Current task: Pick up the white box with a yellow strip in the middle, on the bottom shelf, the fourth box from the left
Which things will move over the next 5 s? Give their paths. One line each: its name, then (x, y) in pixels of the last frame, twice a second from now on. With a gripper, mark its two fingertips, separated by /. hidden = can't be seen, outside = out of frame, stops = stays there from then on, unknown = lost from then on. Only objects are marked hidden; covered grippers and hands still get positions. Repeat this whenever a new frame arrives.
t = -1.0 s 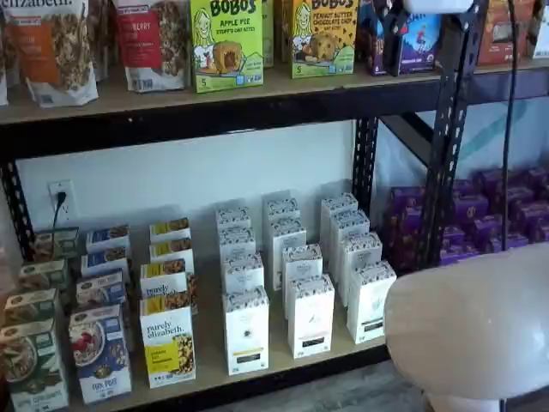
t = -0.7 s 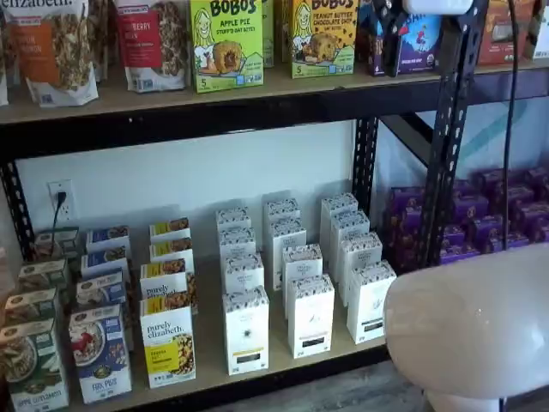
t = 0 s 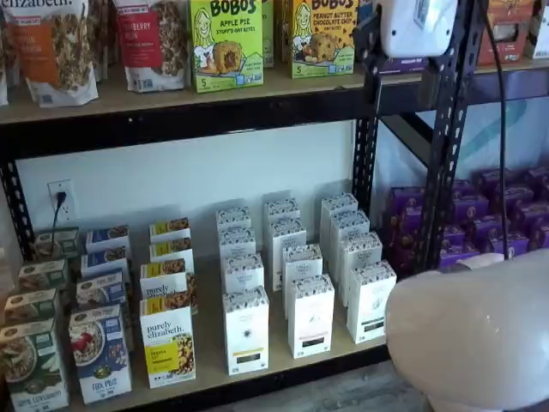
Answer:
gripper: (372, 106)/(423, 103) (354, 144)/(402, 140) (339, 176)/(385, 173) (327, 210)/(371, 208) (309, 232)/(351, 230) (294, 250)/(335, 247) (288, 262)/(327, 257) (284, 280)/(321, 273) (281, 292)/(317, 284) (272, 300)/(307, 293) (264, 307)/(298, 300)

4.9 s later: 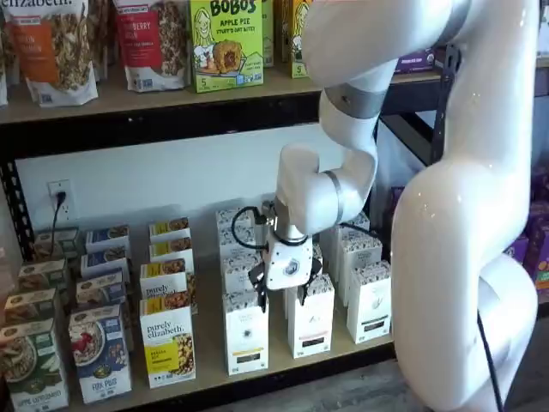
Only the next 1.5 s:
gripper: (265, 306)/(300, 298) (257, 312)/(291, 304) (253, 316)/(286, 308) (254, 311)/(286, 305)

